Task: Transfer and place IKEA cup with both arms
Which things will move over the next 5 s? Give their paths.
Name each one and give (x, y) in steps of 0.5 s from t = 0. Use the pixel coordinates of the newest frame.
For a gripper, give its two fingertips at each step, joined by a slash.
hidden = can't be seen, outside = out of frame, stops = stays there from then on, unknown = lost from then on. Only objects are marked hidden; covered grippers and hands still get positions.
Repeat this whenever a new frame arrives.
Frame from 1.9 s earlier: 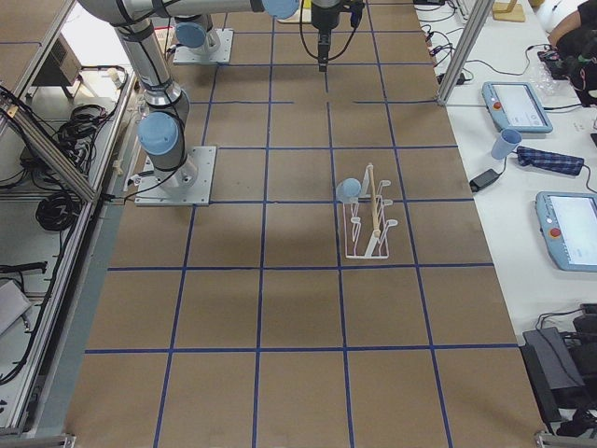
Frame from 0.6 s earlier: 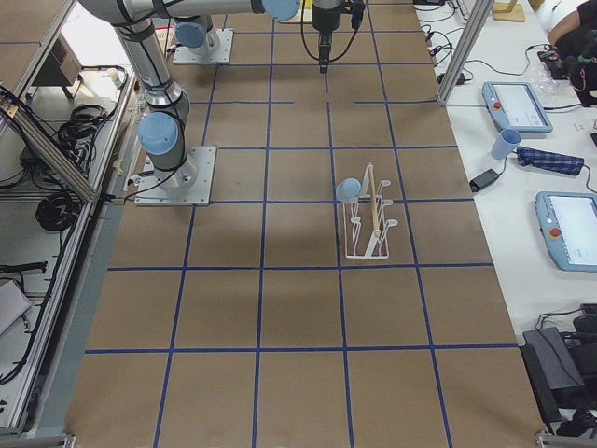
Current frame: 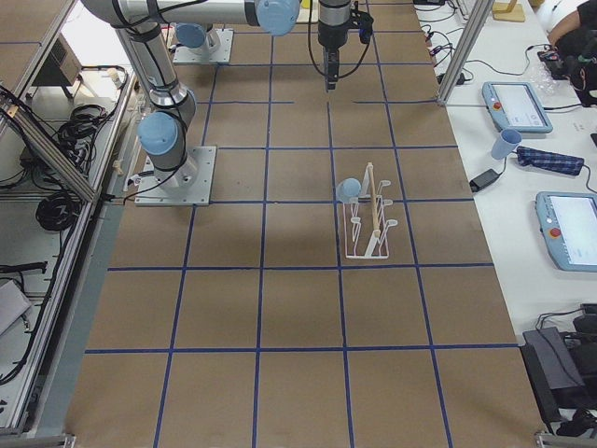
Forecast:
robot's right gripper: (329, 67)/(330, 88) (331, 106)/(339, 129) (334, 129)/(355, 150) (331, 146)/(360, 158) (331, 160)/(360, 166) (331, 174)/(359, 178) (330, 180)/(358, 186) (334, 185)/(361, 191) (334, 185)/(362, 191) stops

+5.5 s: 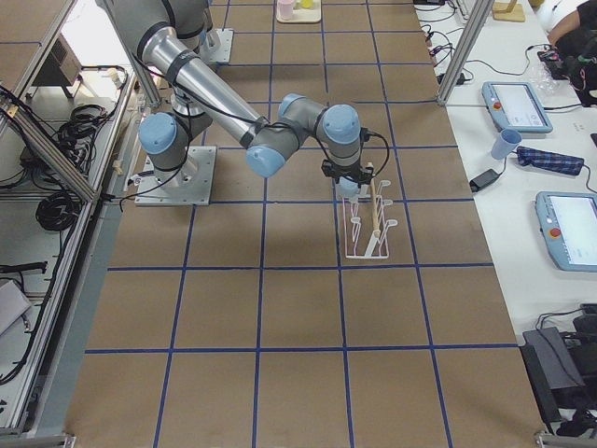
light blue cup: (349, 187) (345, 157) (341, 128) hidden hidden hidden hidden hidden hidden hidden hidden
robot's left gripper: outside outside outside outside outside (314, 5)/outside stops
robot's right gripper: (339, 182)/(360, 186) (338, 165)/(360, 169) (333, 132)/(355, 138) (329, 78)/(351, 83) (322, 29)/(343, 33) (315, 2)/(336, 6) outside outside stops

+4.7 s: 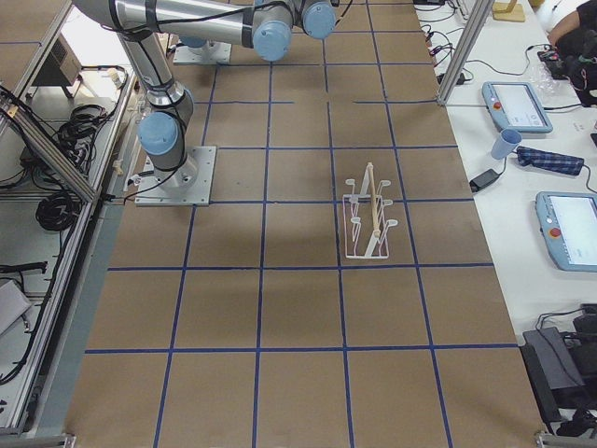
robot's left gripper: (313, 10)/outside (313, 6)/outside outside outside (309, 9)/(309, 8) (312, 16)/(312, 15) (311, 11)/(311, 11) outside outside (314, 5)/(314, 5) (315, 7)/(313, 9)
robot's right gripper: outside outside outside outside outside/(330, 3) (300, 26)/(326, 35) (303, 55)/(326, 69) (298, 67)/(317, 84) (302, 68)/(313, 86) (314, 66)/(315, 86) (321, 59)/(320, 78)

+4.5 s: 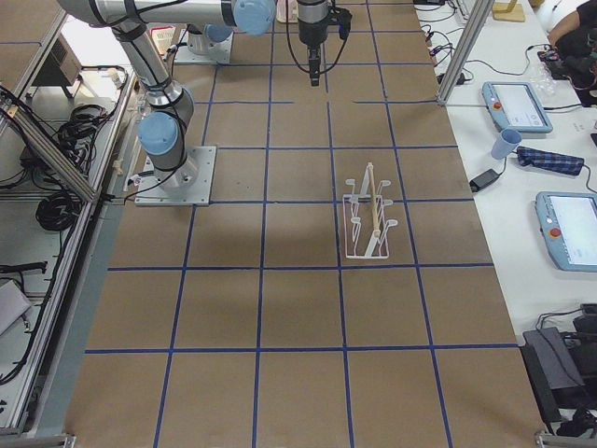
robot's left gripper: (314, 5)/(314, 5) (315, 7)/(313, 9) (316, 5)/(312, 9) (315, 5)/(311, 9) (314, 4)/(309, 10) (314, 2)/(309, 8) outside/(307, 2) outside outside outside outside
robot's right gripper: (315, 66)/(315, 85) (321, 58)/(320, 77) (329, 54)/(328, 74) stops

